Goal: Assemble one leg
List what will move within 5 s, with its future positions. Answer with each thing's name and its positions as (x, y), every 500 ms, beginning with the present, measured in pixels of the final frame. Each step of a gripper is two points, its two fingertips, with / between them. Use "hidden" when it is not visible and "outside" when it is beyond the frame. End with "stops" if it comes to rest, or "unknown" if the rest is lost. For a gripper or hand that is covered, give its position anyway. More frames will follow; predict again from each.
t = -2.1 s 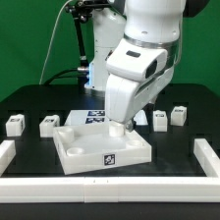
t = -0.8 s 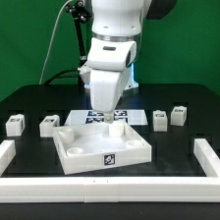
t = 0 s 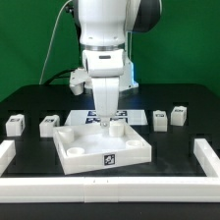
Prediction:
white square tabletop: (101, 147) (101, 147) (101, 147) (103, 147) (107, 148) (121, 151) (149, 159) (152, 160) (155, 160) (158, 160) (158, 160)
gripper: (104, 127)/(101, 114) (99, 137)/(96, 123) (99, 136)/(97, 125) (98, 131)/(98, 130) (100, 131)/(100, 130) (136, 136)/(136, 135) (158, 145)/(157, 144) (163, 146)/(162, 144) (162, 148)/(160, 142) (163, 153)/(159, 138) (162, 148)/(158, 133)

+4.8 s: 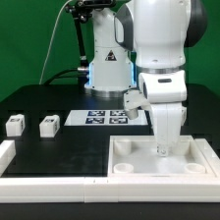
gripper: (163, 153)/(159, 138) (156, 122)/(154, 110) (151, 120)/(156, 108) (138, 118)/(159, 110) (143, 114)/(172, 111) (150, 112)/(178, 113) (161, 107)/(189, 108) (159, 108)/(186, 109) (161, 103)/(188, 105) (166, 106)/(193, 109) (172, 110)/(198, 112)

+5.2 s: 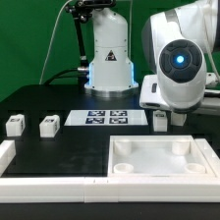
white table leg with tags: (179, 116) (180, 116) (183, 117) (182, 112) (180, 101) (181, 99) (182, 97) (187, 95) (188, 98) (189, 102) (191, 108)
gripper: (172, 112)/(199, 114) (178, 112)/(193, 114) (179, 112)/(191, 113) (179, 104)/(191, 104) (175, 95)/(188, 96) (177, 101)/(190, 101) (174, 89)/(188, 88) (182, 90)/(197, 88) (180, 95)/(195, 93) (181, 96)/(196, 94) (181, 103)/(197, 100)

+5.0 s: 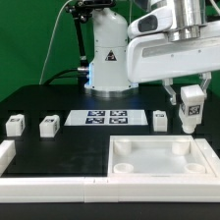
white table leg with tags: (191, 108) (192, 115) (196, 122) (197, 130) (196, 134) (195, 140) (196, 143) (197, 146) stops
gripper: (181, 103)/(197, 100) (181, 111)/(197, 108) (182, 113)/(199, 111) (184, 125)/(202, 123) (181, 130)/(198, 128) (187, 136)/(204, 134) (186, 142)/(203, 140) (179, 144)/(210, 140) (175, 144)/(213, 139) (172, 135)/(210, 129) (175, 137)/(213, 128)

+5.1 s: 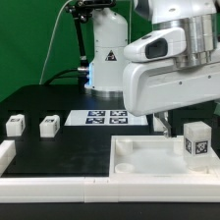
gripper: (175, 136)/(214, 127) (178, 137)/(218, 128) (188, 136)/(207, 131) (187, 135)/(206, 132) (181, 135)/(200, 137) (183, 134)/(197, 137) (176, 133)/(214, 136) (179, 137)/outside (181, 140)/outside (192, 138)/(210, 136) (186, 139)/(206, 138)

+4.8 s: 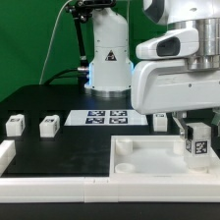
gripper: (191, 139)/(209, 136) (184, 139)/(204, 140) (183, 138)/(197, 141) (175, 136)/(209, 142) (173, 136)/(218, 136) (175, 139)/(215, 133) (185, 137)/(204, 135) (186, 136)/(206, 137) (191, 134)/(204, 139) (188, 133)/(208, 141) (183, 134)/outside

